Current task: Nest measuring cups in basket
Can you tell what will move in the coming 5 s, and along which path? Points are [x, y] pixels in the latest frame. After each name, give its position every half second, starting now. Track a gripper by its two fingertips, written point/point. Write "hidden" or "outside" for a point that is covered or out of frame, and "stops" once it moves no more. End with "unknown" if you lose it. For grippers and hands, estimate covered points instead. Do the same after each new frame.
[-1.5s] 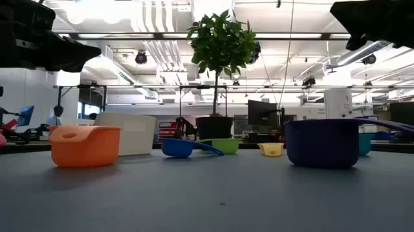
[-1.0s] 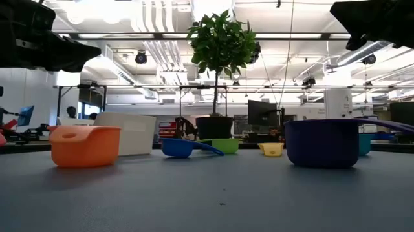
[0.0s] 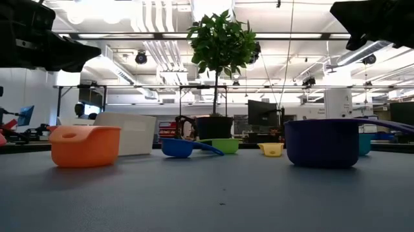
robot's left gripper: [101, 53]/[101, 53] [101, 53]/[101, 53] [101, 45]/[101, 45] outside outside outside outside [154, 2]/[154, 2] [143, 50]/[143, 50] [111, 92]/[111, 92] [100, 117]/[112, 113]
robot's right gripper: [327, 17]/[325, 18] [327, 17]/[325, 18] [327, 15]/[325, 18] [325, 14]/[324, 17] outside outside outside outside outside outside outside

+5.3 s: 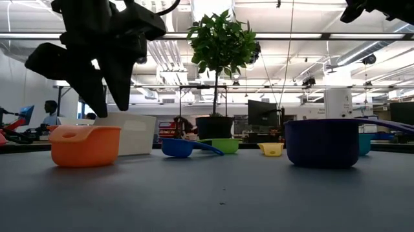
orange measuring cup: [85, 146] [85, 146] [115, 124] [166, 87] [227, 54] [264, 60] [287, 70] [307, 80] [316, 111] [323, 135] [323, 135]
robot's left gripper: [104, 119]/[122, 113] [105, 142]/[116, 140] [110, 141]/[111, 141] [191, 71]/[191, 71] [248, 25]/[249, 24] [284, 39]/[285, 39] [317, 46]/[317, 46] [326, 59]/[327, 58] [323, 69]/[329, 67] [316, 61]/[325, 57] [262, 72]/[262, 72]

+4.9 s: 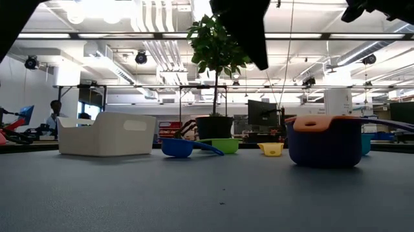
orange measuring cup: [323, 135] [323, 135] [323, 135] [323, 135] [324, 135] [328, 135] [333, 135] [336, 135] stops
robot's left gripper: [264, 68]/[264, 68] [262, 82]/[262, 82] [271, 102]/[271, 102] [279, 117]/[279, 117] [287, 129]/[287, 129] [317, 129]/[317, 129] [348, 111]/[348, 111] [339, 111]/[339, 111] [354, 123]/[354, 123] [369, 113]/[369, 113] [379, 109]/[379, 109]
robot's right gripper: outside outside [331, 1]/[328, 5] [369, 52]/[365, 56] [397, 99]/[392, 102] [401, 132]/[397, 134] [392, 131]/[387, 133] [392, 135]/[387, 136] [387, 135]/[382, 136] [382, 133]/[377, 135] [381, 133]/[377, 134]

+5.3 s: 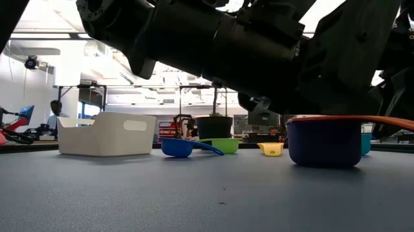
robot's left gripper: [376, 105]/[376, 105] [377, 106]/[377, 106] [378, 95]/[379, 95] [384, 104]/[384, 104] [383, 72]/[383, 72] outside outside [166, 8]/[166, 8] [136, 32]/[136, 32] [4, 99]/[4, 99] outside/[12, 105]
robot's right gripper: [381, 133]/[377, 134] [381, 133]/[377, 134] [382, 133]/[377, 135] [381, 133]/[377, 134] [382, 132]/[377, 133] [365, 105]/[362, 107] [326, 64]/[325, 67] [284, 43]/[283, 46] [266, 39]/[266, 42] [286, 50]/[285, 51] [291, 59]/[290, 60]

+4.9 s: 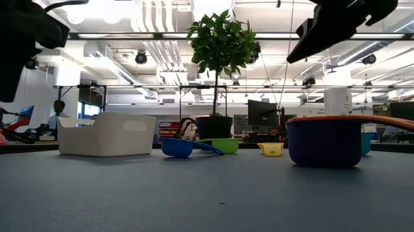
red measuring cup: [1, 139] [1, 139] hidden hidden hidden hidden hidden [140, 60] [199, 68] [259, 76] [298, 87]
robot's left gripper: outside/[6, 103] outside outside outside outside outside [64, 76]/[64, 76] [194, 26]/[194, 26] [260, 29]/[260, 29] [296, 32]/[296, 32] [311, 63]/[312, 63]
robot's right gripper: [291, 59]/[290, 60] [295, 57]/[294, 58] [297, 59]/[296, 60] [297, 59]/[296, 60] [298, 62]/[297, 62] [298, 62]/[297, 63] [321, 59]/[319, 60] [344, 22]/[341, 25] [353, 21]/[350, 23] stops

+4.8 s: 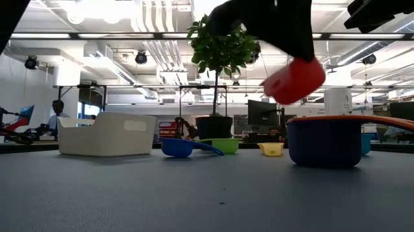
red measuring cup: [294, 81] [305, 97] [315, 114] [317, 117] [317, 117] [317, 117] [317, 117] [317, 121] [319, 129] stops
robot's left gripper: [308, 58]/[309, 58] [328, 74]/[330, 73] [327, 79]/[340, 76] [275, 29]/[287, 30] [244, 27]/[248, 31] [218, 9]/[220, 13] outside outside outside [220, 47]/[222, 45] [251, 110]/[251, 110]
robot's right gripper: [353, 20]/[349, 23] [350, 21]/[347, 23] [350, 21]/[347, 23] [350, 33]/[347, 35] [335, 26]/[332, 29] [324, 66]/[324, 66] [315, 66]/[315, 67] [308, 83]/[308, 83] [308, 94]/[308, 94] [320, 80]/[320, 80] [364, 85]/[364, 85]

